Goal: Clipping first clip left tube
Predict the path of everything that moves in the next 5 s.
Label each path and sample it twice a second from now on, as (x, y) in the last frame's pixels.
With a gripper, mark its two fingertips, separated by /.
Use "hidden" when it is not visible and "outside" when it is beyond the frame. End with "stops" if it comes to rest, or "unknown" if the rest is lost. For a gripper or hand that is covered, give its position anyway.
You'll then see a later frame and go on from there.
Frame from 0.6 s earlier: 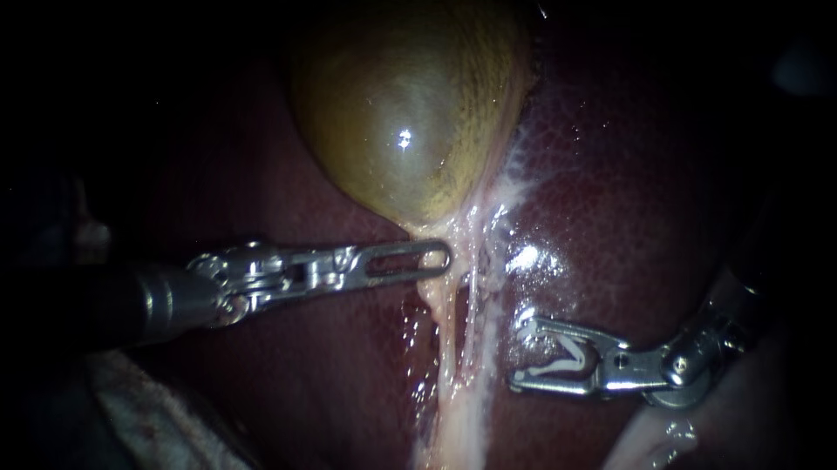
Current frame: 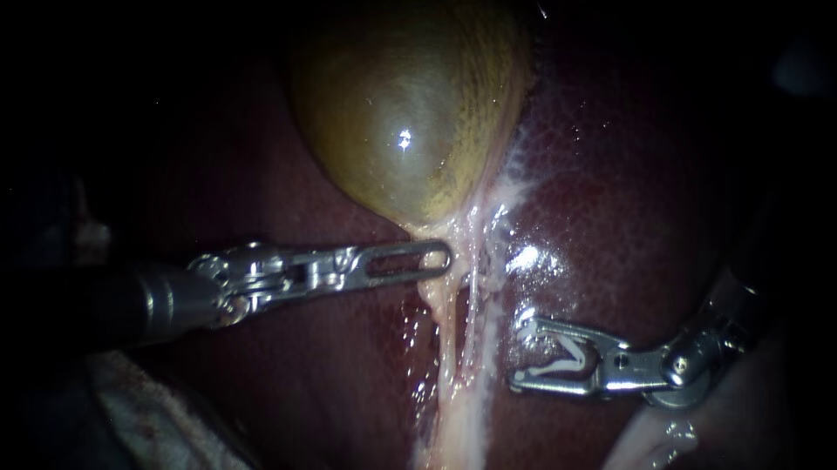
white surgical clip: (557, 354) (557, 354) (557, 354) (537, 357) (517, 359) (498, 362) (485, 365) (472, 367) (460, 372) (448, 379) (442, 378)
left gripper: (452, 255)/(449, 262) (443, 253)/(440, 260) stops
right gripper: (531, 320)/(511, 381) (531, 321)/(511, 381) (531, 321)/(511, 381) (511, 324)/(491, 383) (491, 327)/(471, 385) (472, 330)/(453, 387) (461, 332)/(440, 387) (449, 335)/(427, 388) (437, 341)/(417, 392) (424, 351)/(407, 398) (415, 360)/(408, 381)

